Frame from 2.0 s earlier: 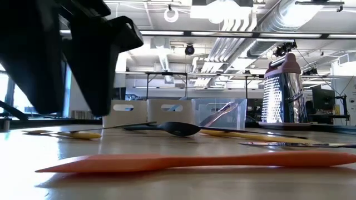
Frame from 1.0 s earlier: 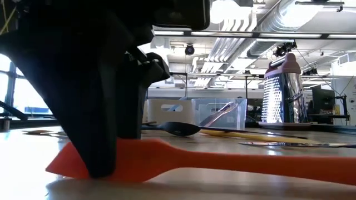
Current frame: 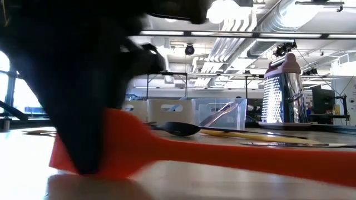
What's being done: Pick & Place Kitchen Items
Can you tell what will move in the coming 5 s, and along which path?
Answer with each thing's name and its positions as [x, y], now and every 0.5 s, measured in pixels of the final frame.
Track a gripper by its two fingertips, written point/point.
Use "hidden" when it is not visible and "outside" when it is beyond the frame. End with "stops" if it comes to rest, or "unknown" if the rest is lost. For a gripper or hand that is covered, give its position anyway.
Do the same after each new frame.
red silicone spatula: [203, 154] [161, 57] hidden hidden [110, 10] [129, 57] [126, 84] [121, 101] hidden hidden hidden
robot's left gripper: [58, 167]/[54, 168] [75, 49]/[73, 50] outside outside outside [135, 58]/[135, 57] [127, 86]/[128, 85] [124, 92]/[127, 90] [125, 92]/[128, 90] [131, 62]/[133, 58] [126, 18]/[125, 11]
robot's right gripper: outside outside outside outside outside [186, 14]/[189, 14] [189, 30]/[191, 27] [188, 34]/[190, 32] [189, 34]/[191, 33] [192, 37]/[193, 35] [167, 42]/[167, 43]

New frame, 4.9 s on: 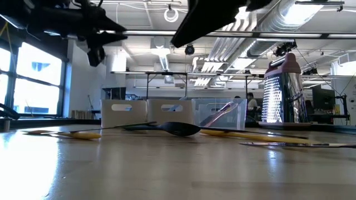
robot's left gripper: [130, 27]/[129, 21] outside outside outside outside [100, 17]/[98, 10] [88, 53]/[88, 46] [97, 55]/[97, 40] [114, 71]/[122, 54] [121, 98]/[133, 91] [122, 104]/[133, 103]
robot's right gripper: [176, 43]/[175, 42] [136, 83]/[138, 77] [132, 120]/[136, 109] [127, 124]/[130, 112] [129, 125]/[132, 113] [131, 128]/[133, 116] [131, 126]/[134, 115] [124, 79]/[130, 67] [193, 17]/[197, 8] outside [249, 9]/[247, 8]

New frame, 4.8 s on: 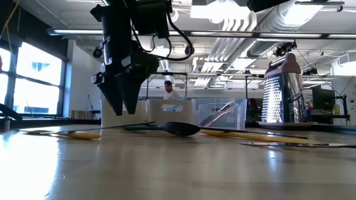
iridescent metal knife: [92, 129] [92, 129] [92, 129] [93, 128] [96, 110] [146, 54] [180, 15] [190, 6] [195, 2] [191, 1] [190, 1]
robot's left gripper: [120, 105]/[132, 103] [119, 117]/[130, 117] [112, 132]/[119, 133] [113, 132]/[114, 133] [116, 109]/[118, 109] [173, 46]/[174, 45] outside outside outside outside outside
robot's right gripper: [250, 9]/[247, 7] [246, 11]/[245, 9] [247, 13]/[246, 11] [247, 13]/[245, 10] [247, 13]/[245, 10] outside outside outside outside outside outside

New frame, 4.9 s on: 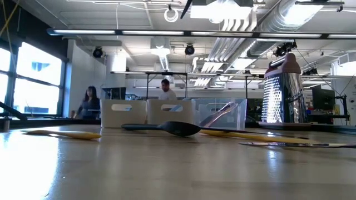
iridescent metal knife: [190, 1] [193, 1] [196, 2] [205, 8] [217, 17] [230, 26] [227, 48] [217, 77] [214, 93] [218, 102] [218, 107]
robot's left gripper: outside outside outside outside outside [160, 63]/[162, 70] [143, 86]/[144, 93] [127, 72]/[128, 77] [128, 38]/[129, 40] [123, 16]/[122, 14] [123, 16]/[123, 14]
robot's right gripper: outside outside outside outside outside outside [226, 21]/[226, 21] [224, 46]/[224, 46] [218, 65]/[218, 65] [218, 74]/[219, 75] [219, 72]/[227, 78]

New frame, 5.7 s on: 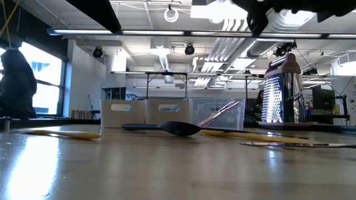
yellow silicone spatula: [62, 134] [62, 134] [62, 134] [62, 134] [62, 134] [62, 134] [62, 134] [62, 134] [63, 133] [63, 133] [67, 126]
robot's left gripper: [121, 18]/[120, 18] [71, 38]/[49, 37] [9, 42]/outside [24, 90]/outside [39, 106]/[14, 108] [50, 108]/[28, 109] [46, 109]/[22, 108] [50, 114]/[27, 113] [51, 115]/[30, 111] [48, 125]/[26, 123] [38, 133]/[24, 133]
robot's right gripper: outside/[230, 0] outside outside/[252, 9] outside/[250, 6] outside/[244, 6] stops

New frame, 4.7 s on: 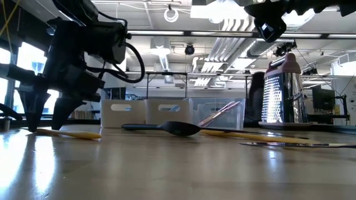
yellow silicone spatula: [63, 133] [69, 122] [72, 121] [76, 82] [129, 23] [136, 59] [138, 88] [137, 103] hidden hidden hidden
robot's left gripper: [43, 129]/[21, 128] [37, 133]/[27, 133] [44, 126]/[37, 126] [57, 90]/[52, 88] [131, 30]/[133, 28] [133, 63]/[136, 62] [132, 93]/[135, 93] [125, 98]/[133, 98] [123, 93]/[134, 93] [143, 49]/[142, 43] [149, 86]/[142, 89]
robot's right gripper: outside/[245, 6] outside/[245, 6] outside/[245, 6] outside/[247, 3] outside outside outside stops

